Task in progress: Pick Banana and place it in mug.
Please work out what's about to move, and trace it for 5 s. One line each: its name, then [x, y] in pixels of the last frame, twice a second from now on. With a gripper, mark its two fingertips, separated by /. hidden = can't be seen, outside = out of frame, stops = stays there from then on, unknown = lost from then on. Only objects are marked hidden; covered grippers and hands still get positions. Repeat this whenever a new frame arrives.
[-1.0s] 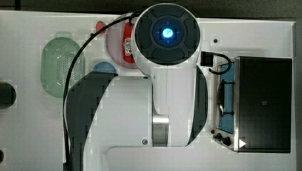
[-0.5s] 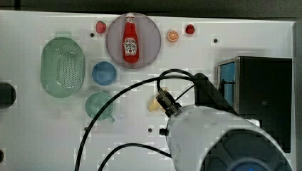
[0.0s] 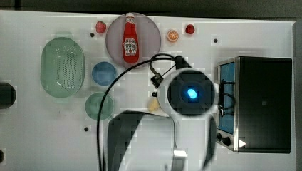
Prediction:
peeled yellow toy banana: [159, 101] hidden hidden hidden hidden hidden [136, 93] [101, 109] [101, 107] stops
gripper: [179, 108]/[160, 86] [167, 120]/[151, 106] [165, 109]/[150, 99] [161, 109]/[152, 104] [161, 113]/[154, 109] [166, 97]/[155, 90] [131, 108]/[121, 102] [93, 121]/[84, 115] [91, 116]/[84, 110] [104, 118]/[92, 106] [103, 118]/[89, 102]

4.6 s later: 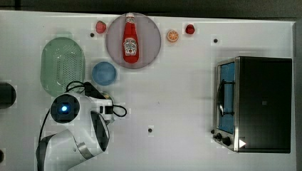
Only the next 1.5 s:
gripper: [103, 119]/[89, 104] [111, 123]/[97, 106] [139, 106]/[122, 80] [197, 120]/[180, 87]

